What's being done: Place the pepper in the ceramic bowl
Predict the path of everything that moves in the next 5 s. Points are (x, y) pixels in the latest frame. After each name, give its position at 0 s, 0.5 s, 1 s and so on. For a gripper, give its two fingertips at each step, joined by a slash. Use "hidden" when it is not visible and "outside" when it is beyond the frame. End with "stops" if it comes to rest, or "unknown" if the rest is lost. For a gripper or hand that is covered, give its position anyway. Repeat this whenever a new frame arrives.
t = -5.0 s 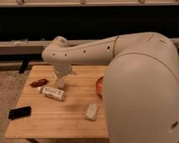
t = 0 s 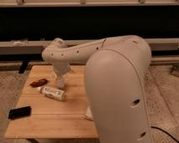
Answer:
robot's right gripper: (55, 82)/(72, 72) (55, 82)/(72, 72) (56, 82)/(72, 72) (56, 82)/(72, 72) (56, 81)/(73, 72) (56, 81)/(73, 71) (57, 81)/(73, 71) (57, 81)/(73, 71) (55, 79)/(70, 69) (48, 76)/(63, 66) (39, 78)/(53, 66)

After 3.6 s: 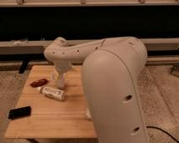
dark red pepper: (39, 83) (39, 83) (39, 83) (39, 83) (39, 83) (39, 83) (40, 82) (40, 81) (41, 79) (42, 78) (43, 77)
robot's right gripper: (57, 80)/(73, 71) (53, 79)/(69, 69) (46, 76)/(61, 65) (39, 78)/(53, 66) (34, 82)/(46, 69) (31, 85)/(42, 73) (31, 89)/(42, 76) (34, 89)/(42, 80) (38, 83)/(39, 81) (38, 79)/(39, 77) (39, 78)/(41, 76)

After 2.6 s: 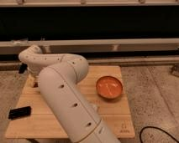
dark red pepper: (39, 83) (40, 82) (41, 80) (41, 79) (42, 78) (43, 77) (44, 75) (44, 74) (47, 73) (52, 71) (57, 70)
translucent plastic cup: hidden hidden hidden hidden hidden hidden hidden hidden (60, 80) (63, 80) (65, 81)
robot's right gripper: (31, 86)/(42, 73) (31, 90)/(42, 77) (35, 87)/(41, 80) (38, 83)/(39, 81) (38, 79)/(40, 77) (39, 78)/(41, 76) (40, 76)/(41, 75) (44, 74)/(45, 72) (47, 72)/(49, 70) (51, 70)/(53, 68) (60, 70)/(62, 69)

